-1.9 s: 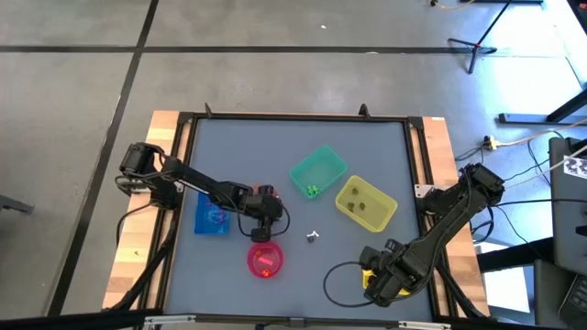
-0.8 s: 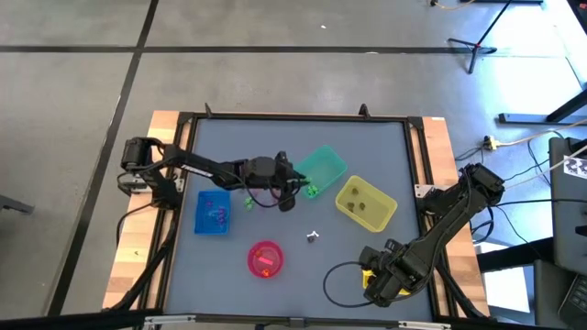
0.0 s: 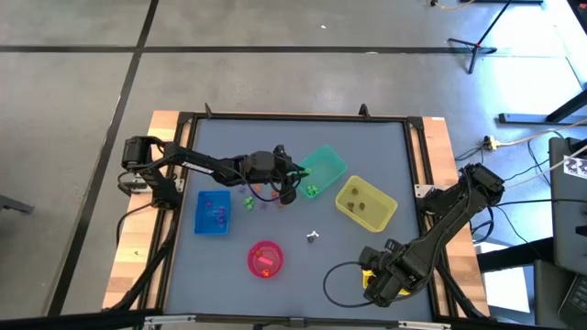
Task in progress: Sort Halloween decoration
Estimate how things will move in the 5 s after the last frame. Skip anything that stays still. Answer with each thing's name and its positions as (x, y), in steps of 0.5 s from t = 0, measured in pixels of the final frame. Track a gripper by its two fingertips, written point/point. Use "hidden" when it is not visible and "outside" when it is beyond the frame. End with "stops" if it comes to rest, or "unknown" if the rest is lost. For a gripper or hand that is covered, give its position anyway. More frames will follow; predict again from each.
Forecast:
robot's left gripper: (308, 170)/(308, 174) (306, 167)/(308, 176) (305, 167)/(309, 179) (304, 175)/(305, 188) (272, 168)/(274, 181) (257, 172)/(261, 182) (255, 181)/(261, 190) (255, 183)/(261, 192) (256, 186)/(262, 196) stops

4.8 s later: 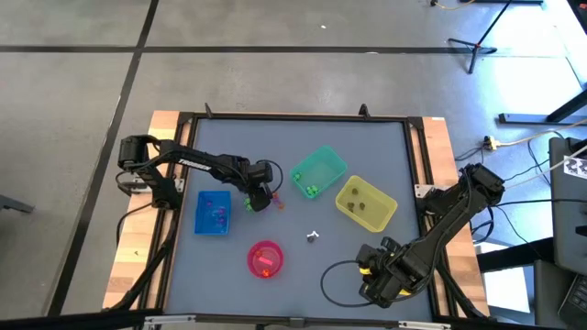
robot's left gripper: (257, 188)/(261, 194) (257, 188)/(260, 194) (260, 191)/(262, 195) (264, 193)/(266, 197) (277, 214)/(277, 217) (276, 246)/(275, 250) (272, 255)/(268, 262) (278, 246)/(272, 260) (285, 224)/(282, 237) (268, 207)/(270, 216) (263, 200)/(267, 208)

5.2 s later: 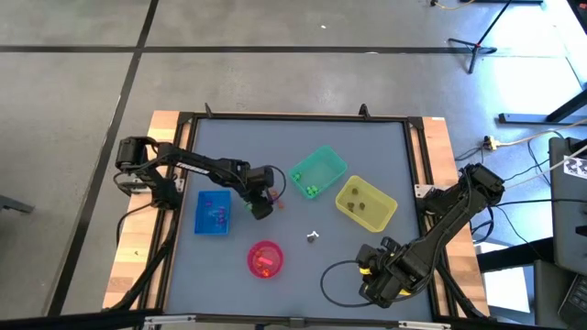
robot's left gripper: (262, 200)/(267, 208) (262, 200)/(267, 209) (264, 201)/(269, 210) (263, 202)/(268, 211) (262, 203)/(265, 209) (263, 205)/(264, 208) (264, 206)/(264, 207) (264, 209)/(264, 209) (262, 210)/(262, 211) (257, 209)/(254, 218) (256, 210)/(252, 221)

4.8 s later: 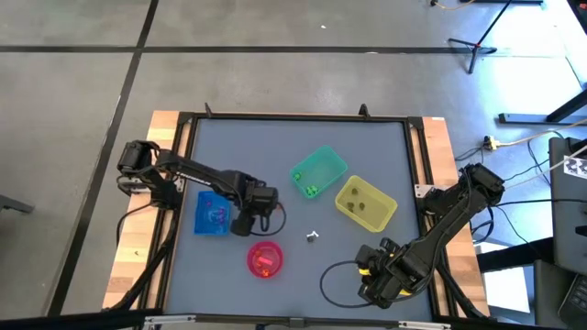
robot's left gripper: (259, 209)/(254, 221) (257, 207)/(253, 218) (258, 207)/(255, 218) (256, 209)/(254, 217) (255, 212)/(254, 217) (255, 214)/(254, 218) (258, 214)/(257, 218) (243, 211)/(241, 216) (224, 212)/(222, 216) (239, 219)/(237, 224) (247, 224)/(243, 234)

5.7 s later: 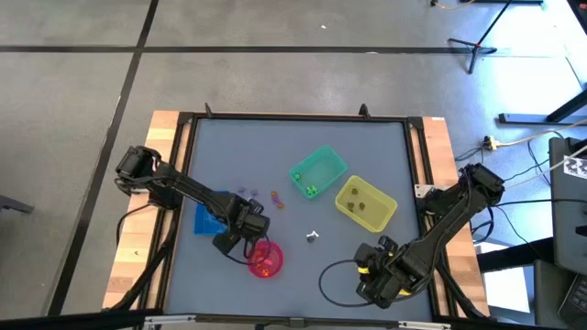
robot's left gripper: (249, 227)/(241, 237) (249, 229)/(241, 238) (248, 230)/(241, 237) (247, 231)/(242, 237) (245, 222)/(242, 229) (241, 218)/(240, 225) (238, 217)/(236, 224) (232, 215)/(230, 222) (237, 216)/(235, 223) stops

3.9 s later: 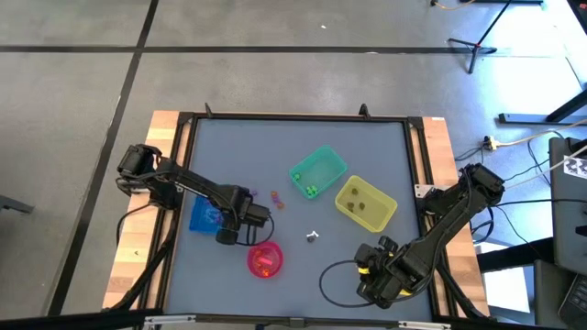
robot's left gripper: (237, 216)/(235, 223) (237, 216)/(235, 222) (235, 216)/(233, 222) (248, 218)/(246, 225) (250, 219)/(249, 224) (250, 220)/(249, 223) (249, 222)/(249, 222) (241, 218)/(241, 218) (222, 211)/(222, 211) (207, 201)/(207, 201) (210, 191)/(210, 198)
robot's right gripper: (360, 274)/(365, 264) (360, 274)/(365, 264) (360, 274)/(365, 264) (360, 274)/(365, 264) (360, 274)/(365, 264) (360, 274)/(365, 264) (360, 274)/(365, 264) (360, 274)/(365, 264) (360, 274)/(364, 264) (342, 267)/(347, 258) (338, 261)/(344, 251)

